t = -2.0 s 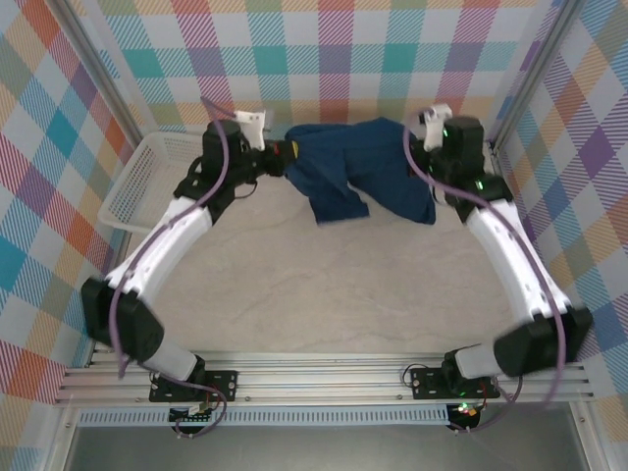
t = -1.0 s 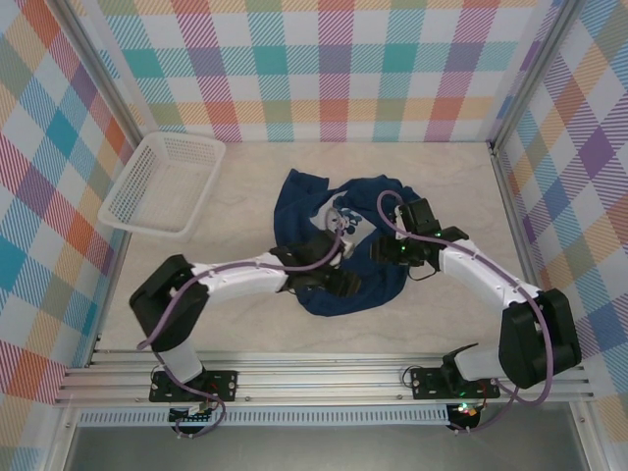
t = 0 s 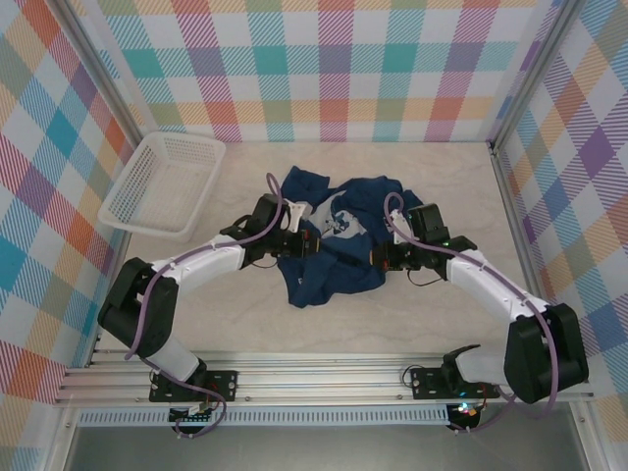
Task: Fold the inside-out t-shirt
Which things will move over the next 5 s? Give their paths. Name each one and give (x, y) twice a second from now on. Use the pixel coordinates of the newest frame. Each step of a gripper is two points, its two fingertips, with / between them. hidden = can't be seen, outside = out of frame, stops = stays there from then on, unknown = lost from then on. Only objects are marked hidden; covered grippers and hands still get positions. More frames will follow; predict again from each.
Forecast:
navy blue t-shirt: (343, 235) (343, 236) (340, 237) (337, 238) (336, 238) (338, 242) (340, 245) (341, 249) (339, 250) (337, 252) (337, 258)
robot's left gripper: (317, 245)/(317, 245) (320, 252)/(320, 252) (318, 255)/(318, 255) (291, 239)/(303, 240) (319, 261)/(332, 268) (338, 252)/(339, 252) (338, 262)/(338, 262) (337, 260)/(337, 260) (337, 260)/(337, 260) (323, 245)/(323, 245) (301, 238)/(310, 241)
robot's right gripper: (371, 258)/(372, 258) (352, 273)/(369, 265) (348, 267)/(352, 265) (342, 245)/(343, 245) (344, 243)/(344, 243) (361, 244)/(361, 244) (368, 247)/(373, 246) (349, 279)/(357, 272) (348, 272)/(363, 260) (350, 266)/(351, 265) (344, 264)/(345, 263)

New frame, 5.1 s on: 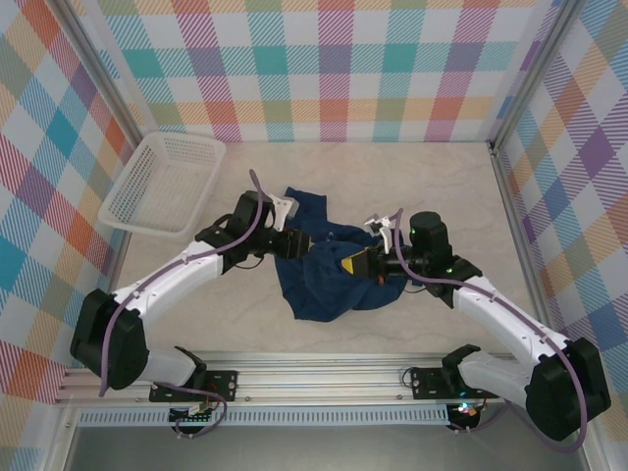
robot's left gripper: (294, 238)/(307, 241) (321, 254)/(335, 262) (323, 249)/(323, 249) (326, 251)/(326, 251) (323, 248)/(323, 248) (322, 249)/(322, 249) (320, 247)/(321, 247) (316, 246)/(322, 250) (322, 247)/(330, 259) (339, 250)/(343, 255) (344, 234)/(344, 234)
robot's right gripper: (343, 262)/(344, 262) (344, 259)/(344, 259) (356, 255)/(357, 255) (356, 254)/(358, 253) (363, 256)/(376, 252) (341, 249)/(349, 249) (357, 239)/(357, 239) (352, 243)/(352, 243) (352, 241)/(352, 241) (352, 240)/(352, 240) (361, 241)/(368, 239)

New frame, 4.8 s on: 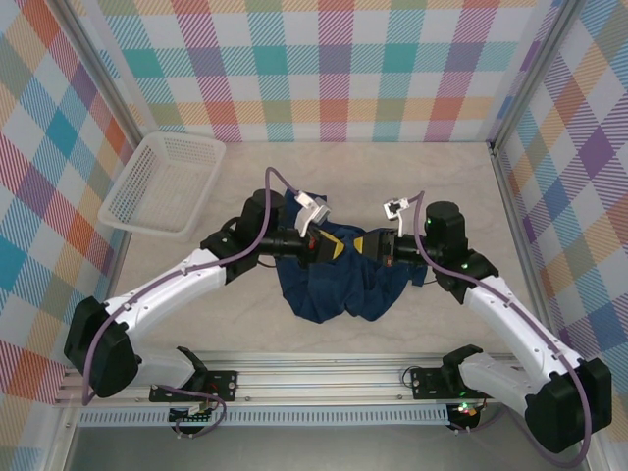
robot's left gripper: (342, 247)/(343, 248) (344, 213)/(344, 213) (349, 232)/(349, 232) (318, 236)/(331, 243) (321, 235)/(338, 233) (342, 240)/(343, 240) (335, 224)/(335, 224) (332, 231)/(332, 231) (330, 241)/(330, 241) (330, 243)/(330, 243) (325, 228)/(325, 228)
robot's right gripper: (355, 242)/(357, 241) (365, 241)/(375, 236) (344, 242)/(348, 238) (354, 247)/(354, 247) (355, 250)/(355, 249) (356, 249)/(356, 249) (365, 251)/(370, 248) (371, 260)/(383, 251) (355, 250)/(363, 240) (346, 256)/(350, 250) (346, 283)/(346, 283)

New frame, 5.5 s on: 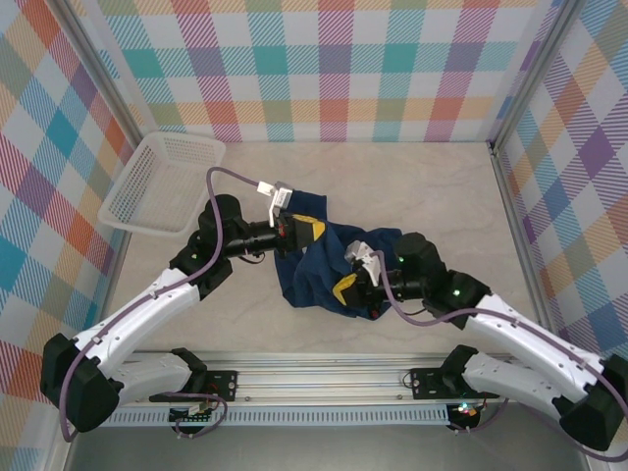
robot's left gripper: (323, 225)/(323, 225) (323, 230)/(323, 230) (324, 232)/(324, 232) (316, 234)/(317, 235) (291, 238)/(305, 246) (313, 243)/(326, 256) (314, 245)/(315, 245) (311, 232)/(316, 236) (293, 241)/(317, 260) (305, 231)/(326, 249) (299, 221)/(303, 223)
robot's right gripper: (334, 291)/(335, 291) (346, 262)/(353, 251) (327, 259)/(338, 242) (338, 253)/(338, 253) (337, 252)/(337, 252) (337, 246)/(337, 246) (350, 239)/(350, 239) (347, 246)/(347, 246) stops

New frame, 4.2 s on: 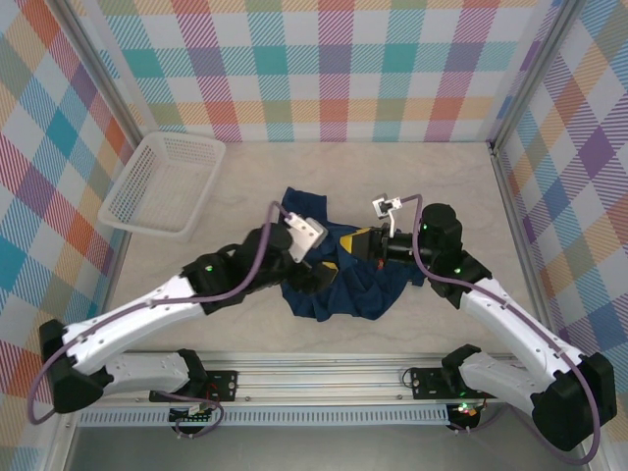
robot's left gripper: (304, 240)/(331, 265) (308, 229)/(322, 240) (300, 225)/(311, 231) (309, 231)/(330, 247) (309, 220)/(312, 223) (311, 234)/(329, 249) (322, 245)/(331, 253) (321, 232)/(321, 232) (298, 225)/(298, 225) (292, 225)/(293, 226) (292, 224)/(292, 224)
robot's right gripper: (342, 239)/(342, 239) (343, 240)/(343, 240) (344, 243)/(345, 243) (344, 242)/(344, 242) (344, 242)/(344, 242) (343, 242)/(343, 242) (343, 242)/(343, 242) (345, 244)/(345, 244) (345, 240)/(346, 240) (332, 253)/(344, 245) (315, 270)/(328, 262)

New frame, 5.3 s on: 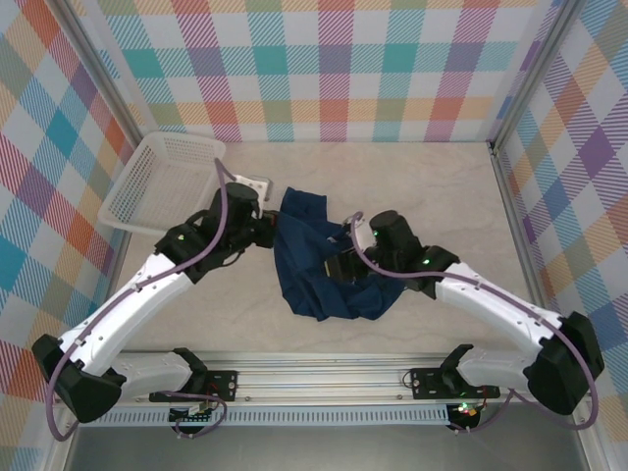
navy blue t-shirt: (339, 261) (331, 258) (324, 255) (315, 250) (313, 255) (317, 260) (318, 259) (318, 259) (318, 259) (313, 233) (306, 196)
robot's left gripper: (270, 216)/(270, 216) (222, 210)/(223, 210) (218, 211)/(219, 211) (195, 210)/(196, 210) (194, 216)/(194, 216) (206, 238)/(206, 238) (209, 236)/(209, 236) (209, 235)/(209, 235) (209, 235)/(209, 235) (186, 205)/(186, 205) (97, 129)/(97, 129)
robot's right gripper: (328, 263)/(343, 256) (378, 256)/(396, 256) (361, 273)/(374, 270) (405, 238)/(406, 238) (416, 269)/(417, 270) (390, 263)/(404, 266) (373, 261)/(391, 257) (397, 258)/(413, 254) (399, 259)/(404, 258) (425, 191)/(425, 191) (477, 153)/(477, 152)

